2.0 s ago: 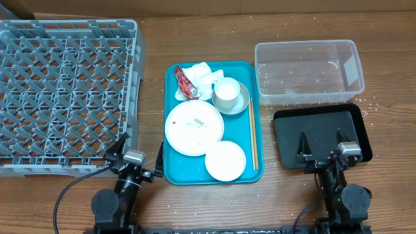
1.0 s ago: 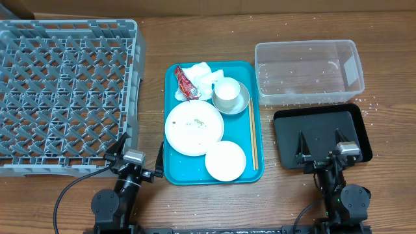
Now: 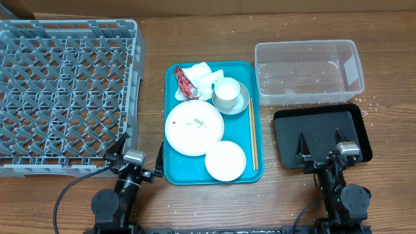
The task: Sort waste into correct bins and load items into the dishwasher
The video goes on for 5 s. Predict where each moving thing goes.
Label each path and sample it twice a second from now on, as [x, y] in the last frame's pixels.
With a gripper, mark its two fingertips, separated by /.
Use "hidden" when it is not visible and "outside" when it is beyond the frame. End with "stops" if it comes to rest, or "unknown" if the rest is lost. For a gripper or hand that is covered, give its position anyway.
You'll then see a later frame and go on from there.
red snack wrapper: [187, 83] [187, 83] [187, 83] [187, 83] [187, 83] [187, 83] [187, 83] [187, 83] [187, 83] [187, 83] [212, 51]
robot's left gripper: [127, 133]/[162, 142] [127, 133]/[162, 142] [126, 126]/[164, 139] [114, 108]/[155, 120] [137, 61]/[169, 68] [163, 66]/[185, 64] [176, 82]/[193, 79] [172, 84]/[184, 81] [175, 88]/[184, 86] [180, 88]/[180, 88] [179, 65]/[179, 65]

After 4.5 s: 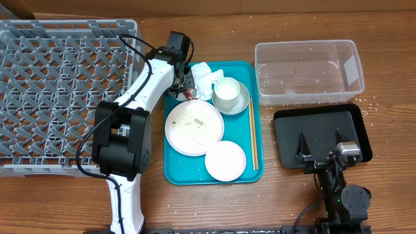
red snack wrapper: [187, 83] [212, 51] [238, 18] [274, 52] [290, 75] [290, 80] stops
large crumpled white napkin: [194, 81] [194, 81] [194, 81] [194, 81] [194, 81] [194, 81] [194, 81] [194, 83] [202, 65] [213, 42] [223, 20]
robot's left gripper: [180, 88]/[180, 88] [179, 65]/[179, 65] [219, 3]/[219, 3] [293, 34]/[294, 35] [271, 38]/[289, 50] [165, 31]/[197, 38] [177, 75]/[201, 78] [186, 78]/[204, 80] [193, 87]/[198, 87] [188, 77]/[188, 77] [208, 26]/[208, 26]

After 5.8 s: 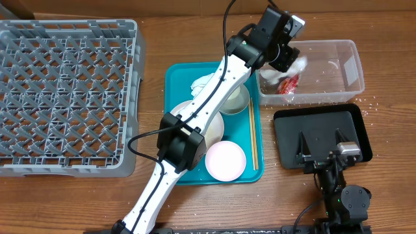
small crumpled white napkin: [203, 84] [203, 84] [203, 84] [203, 84] [224, 59] [246, 31] [267, 38] [283, 70] stops
robot's left gripper: [277, 45]/[295, 57] [220, 34]/[248, 46] [167, 57]/[192, 63] [188, 76]/[208, 83] [200, 82]/[200, 82] [217, 14]/[217, 14] [281, 36]/[294, 43] [239, 36]/[267, 46] [156, 32]/[191, 34] [174, 49]/[207, 53] [218, 80]/[242, 90]

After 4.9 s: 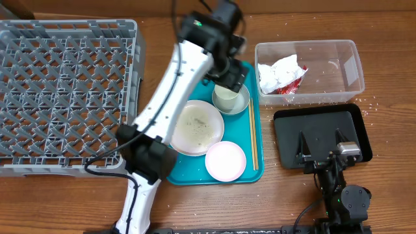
white cup: [227, 92] [227, 92] hidden hidden hidden [120, 42] [87, 55] [89, 61] [96, 67] stops
grey bowl: [231, 98] [231, 98] [231, 98] [227, 95] [220, 88] stops
robot's left gripper: [212, 77]/[239, 86] [225, 90]/[242, 97] [229, 96]/[241, 102] [231, 94]/[231, 94] [222, 53]/[222, 53] [98, 37]/[99, 36] [82, 53]/[83, 53] [86, 58]/[87, 58] [87, 64]/[87, 64] [75, 75]/[75, 75] [58, 61]/[65, 55]

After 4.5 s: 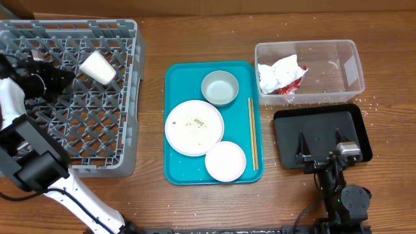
white cup: [98, 68] [98, 68] [98, 68] [97, 68] [91, 66] [80, 62] [93, 64] [91, 70] [77, 73] [73, 83] [73, 92]
robot's left gripper: [74, 75]/[74, 75] [60, 59]/[69, 52] [96, 46]/[117, 48] [93, 63]/[106, 63] [99, 59]/[99, 59] [66, 54]/[66, 54] [92, 62]/[92, 62] [94, 72]/[94, 71] [85, 92]/[88, 88] [60, 85]/[64, 80] [85, 63]/[89, 61]

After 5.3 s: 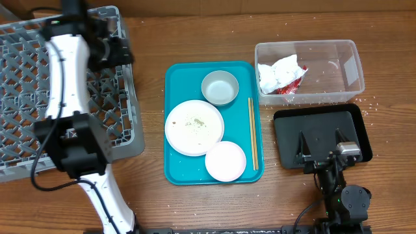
robot's left gripper: [112, 65]/[133, 59] [121, 73]/[140, 67] [123, 78]/[135, 74] [131, 82]/[133, 82] [131, 91]/[133, 90] [122, 95]/[140, 94] [144, 60]/[158, 59] [218, 68]/[232, 73] [227, 91]/[241, 98] [227, 94]/[238, 100] [231, 98]/[233, 99]

